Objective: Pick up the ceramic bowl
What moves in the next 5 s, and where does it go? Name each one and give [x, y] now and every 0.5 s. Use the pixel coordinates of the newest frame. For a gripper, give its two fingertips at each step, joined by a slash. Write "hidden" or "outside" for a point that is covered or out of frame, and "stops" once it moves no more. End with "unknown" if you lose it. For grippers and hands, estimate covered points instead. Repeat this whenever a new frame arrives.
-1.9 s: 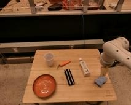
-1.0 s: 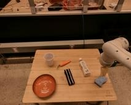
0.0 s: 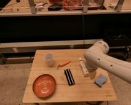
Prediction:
robot's right gripper: [91, 79]/[84, 64] [88, 80]/[79, 66] [85, 81]/[74, 67] [82, 81]/[70, 69] [77, 82]/[64, 71] [73, 82]/[59, 73] [69, 83]/[55, 76] [66, 85]/[52, 78] [64, 85]/[50, 80] [63, 86]/[49, 81] [63, 86]/[49, 83]

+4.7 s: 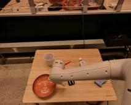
orange ceramic bowl: [44, 86] [44, 86] [44, 86] [44, 86] [44, 86] [44, 85] [44, 84] [43, 83] [44, 82] stops
robot's right gripper: [63, 86]/[49, 82] [63, 86]/[48, 83] [62, 87]/[48, 84] [60, 87]/[46, 85] [59, 87]/[48, 86] [54, 87]/[52, 86] [54, 84]/[53, 84] [54, 83]/[53, 83] [54, 82]/[53, 82] stops

